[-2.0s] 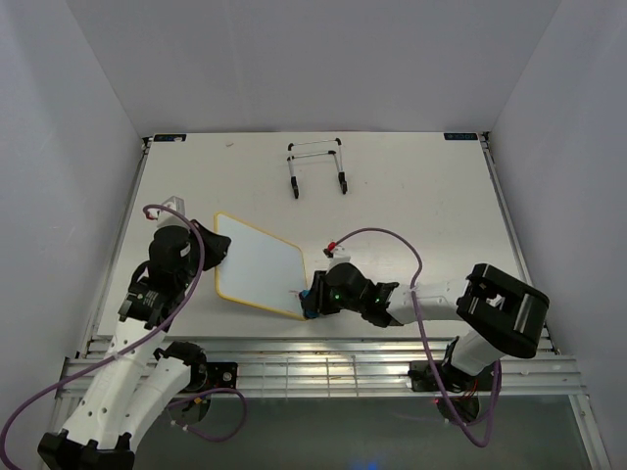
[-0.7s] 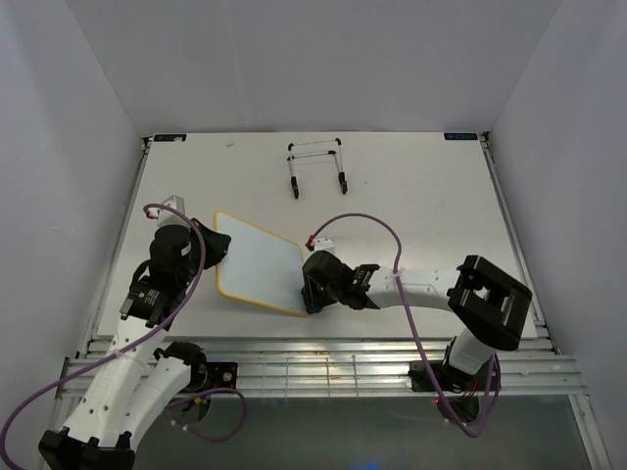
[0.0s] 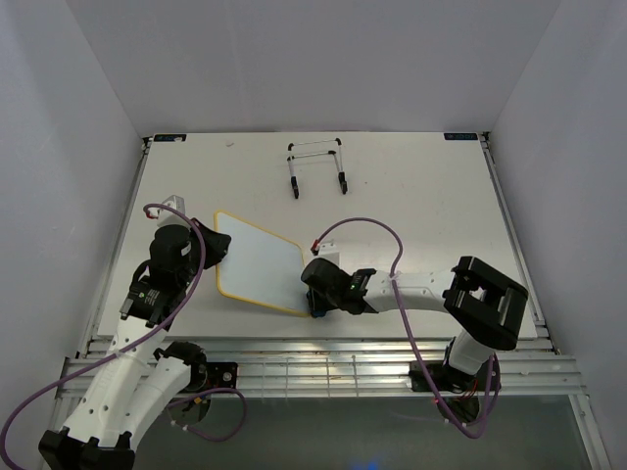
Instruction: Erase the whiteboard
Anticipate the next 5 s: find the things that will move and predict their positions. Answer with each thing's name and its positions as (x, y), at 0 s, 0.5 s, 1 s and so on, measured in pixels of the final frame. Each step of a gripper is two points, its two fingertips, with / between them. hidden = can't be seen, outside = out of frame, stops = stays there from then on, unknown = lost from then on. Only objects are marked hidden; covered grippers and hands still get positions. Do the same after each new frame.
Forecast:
yellow-framed whiteboard: (261, 263) (261, 263) (262, 264) (263, 263) (264, 262) (266, 262) (269, 266) (276, 269) (285, 270) (289, 266) (294, 250)
blue bone-shaped eraser: (315, 304) (296, 301) (255, 296) (316, 309) (315, 296) (309, 265) (357, 277) (382, 292) (385, 296) stops
robot's left gripper: (227, 237)/(228, 236) (227, 237)/(228, 236) (228, 238)/(229, 237) (229, 238)/(230, 237) (230, 237)/(231, 236) (232, 237)/(234, 236) (234, 239)/(235, 239) (245, 239)/(246, 239) (255, 238)/(257, 237) (260, 231)/(261, 231) (267, 215)/(268, 215)
robot's right gripper: (310, 302)/(319, 300) (291, 300)/(299, 297) (250, 293)/(257, 290) (313, 307)/(321, 306) (310, 294)/(319, 293) (305, 261)/(313, 260) (350, 259)/(358, 258) (383, 293)/(396, 292) (378, 284)/(402, 282) (390, 269)/(417, 268) (393, 273)/(421, 271)

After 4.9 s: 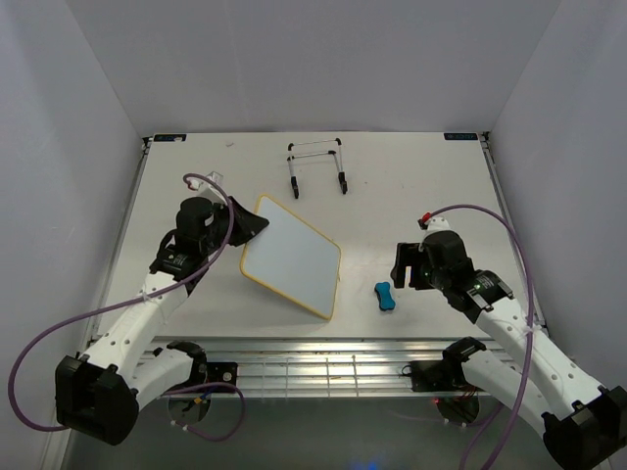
yellow-framed whiteboard: (292, 257) (304, 222) (317, 176) (320, 144) (318, 135) (320, 141) (321, 143) (319, 145) (317, 148) stops
robot's left gripper: (266, 220)/(267, 219) (271, 189)/(272, 189) (281, 146)/(281, 145) (287, 118)/(287, 118) (278, 114)/(279, 113) (283, 123)/(283, 123) (283, 126)/(284, 126) (279, 133)/(279, 133) (277, 136)/(277, 136) (276, 139)/(277, 140) (275, 145)/(276, 145)

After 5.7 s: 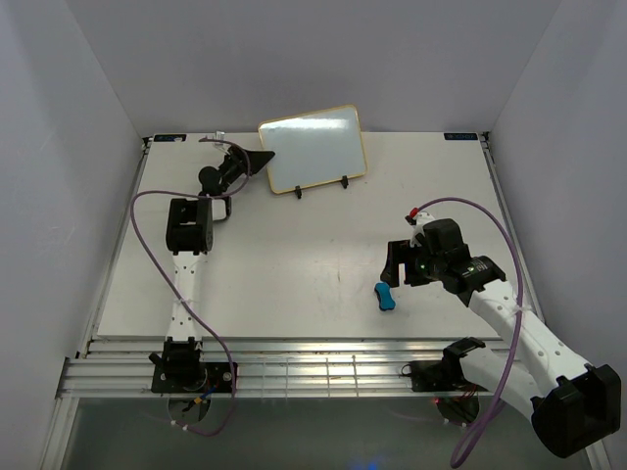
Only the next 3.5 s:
robot's left gripper: (268, 153)/(272, 153) (258, 164)/(265, 161) (231, 151)/(246, 146) (217, 174)/(248, 172) (184, 237)/(220, 237) (178, 243)/(213, 240) (176, 236)/(213, 235) (178, 236)/(215, 236)
robot's right gripper: (382, 276)/(407, 272) (382, 274)/(408, 270) (395, 251)/(427, 248) (438, 233)/(477, 234) (455, 248)/(496, 248) (461, 253)/(503, 253) stops

